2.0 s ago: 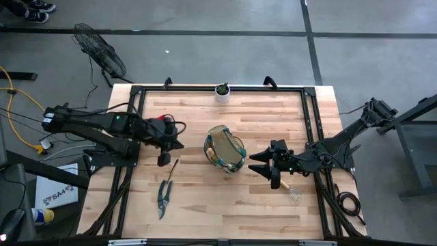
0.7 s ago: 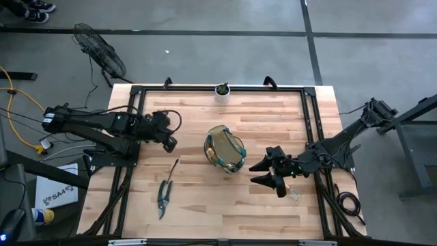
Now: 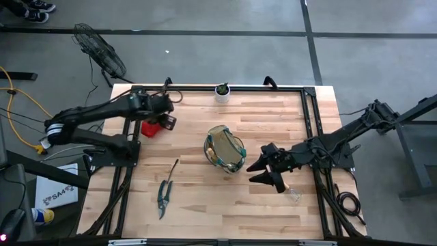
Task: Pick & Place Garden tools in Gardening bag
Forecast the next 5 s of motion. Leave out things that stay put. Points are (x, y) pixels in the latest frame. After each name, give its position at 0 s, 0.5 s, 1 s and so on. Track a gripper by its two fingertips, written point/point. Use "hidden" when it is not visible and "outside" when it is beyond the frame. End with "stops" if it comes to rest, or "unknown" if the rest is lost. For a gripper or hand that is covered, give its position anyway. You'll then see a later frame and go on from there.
red gardening glove: (154, 126) (154, 126) (154, 126) (154, 126) (153, 126) (157, 128) (171, 129) (187, 120) (209, 120) (227, 133) (228, 141)
robot's left gripper: (157, 117)/(164, 119) (153, 117)/(162, 119) (152, 119)/(161, 121) (152, 121)/(160, 124) (155, 123)/(157, 124) (160, 126)/(161, 126) (168, 127)/(168, 127) (184, 118)/(184, 118) (206, 111)/(206, 111) (228, 137)/(228, 137) (223, 138)/(223, 138)

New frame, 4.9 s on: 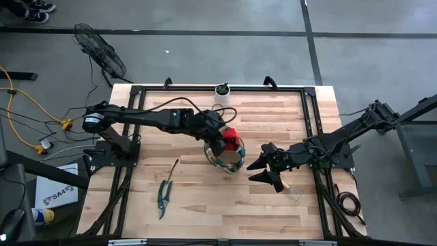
red gardening glove: (229, 140) (224, 145) (222, 152) (222, 160) (222, 165) (221, 165) (219, 167) stops
tan and green gardening bag: (225, 149) (224, 150) (223, 154) (221, 161) (218, 167) stops
robot's left gripper: (226, 138)/(226, 138) (218, 144)/(218, 144) (215, 154)/(215, 154) (218, 166)/(218, 166) (219, 166)/(219, 166) (218, 163)/(220, 164) (212, 162)/(219, 164) (222, 164)/(226, 168) (227, 175)/(227, 175) (224, 172)/(224, 172) (195, 161)/(195, 161)
robot's right gripper: (249, 179)/(247, 170) (249, 179)/(247, 170) (249, 179)/(247, 170) (247, 174)/(247, 165) (245, 167)/(246, 158) stops

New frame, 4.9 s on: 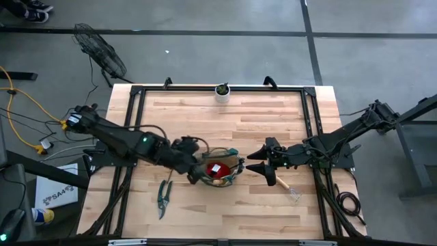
robot's left gripper: (202, 162)/(202, 162) (175, 157)/(175, 157) (169, 166)/(173, 168) (167, 169)/(174, 173) (170, 164)/(176, 169) (171, 165)/(177, 169) (173, 167)/(179, 171) (171, 164)/(178, 167) (173, 159)/(179, 162) (174, 157)/(181, 161) (171, 160)/(177, 163)
robot's right gripper: (246, 167)/(247, 158) (246, 167)/(247, 158) (246, 167)/(247, 158) (244, 160)/(245, 152) (256, 159)/(254, 150) (268, 155)/(264, 147) stops

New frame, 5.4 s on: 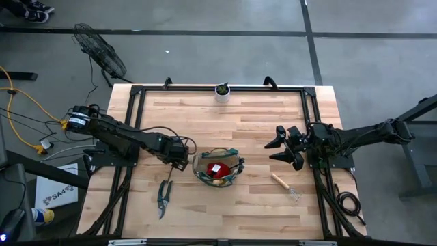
green pruning shears: (164, 199) (164, 199) (164, 199) (164, 199) (164, 199) (165, 195) (169, 186) (175, 175) (179, 170) (180, 169) (183, 167)
robot's left gripper: (171, 160)/(178, 164) (175, 162)/(179, 164) (173, 163)/(176, 165) (174, 164)/(174, 164) (174, 162)/(174, 162) (175, 159)/(175, 159) (180, 154)/(180, 154) (184, 152)/(184, 152) (184, 153)/(184, 153) (183, 153)/(183, 153) (181, 150)/(181, 150)

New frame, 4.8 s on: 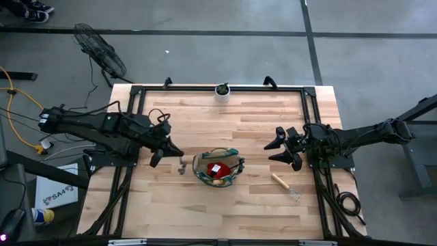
green pruning shears: (182, 167) (185, 167) (187, 167) (189, 167) (192, 160) (192, 157) (195, 159) (194, 160) (192, 161) (191, 162) (190, 166)
robot's left gripper: (183, 154)/(183, 154) (178, 144)/(178, 144) (185, 144)/(185, 144) (189, 149)/(189, 149) (192, 144)/(192, 144) (193, 144)/(193, 144) (194, 145)/(194, 145) (193, 146)/(193, 146) (190, 154)/(190, 154) (189, 153)/(189, 153) (182, 162)/(182, 162)

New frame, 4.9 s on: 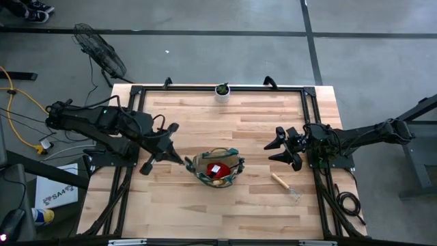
robot's left gripper: (183, 161)/(183, 161) (185, 165)/(185, 165) (198, 163)/(198, 163) (199, 160)/(199, 160) (197, 154)/(197, 154) (198, 145)/(198, 145) (195, 144)/(195, 144) (192, 137)/(192, 137) (187, 135)/(187, 135) (184, 126)/(185, 137) (176, 120)/(178, 131)

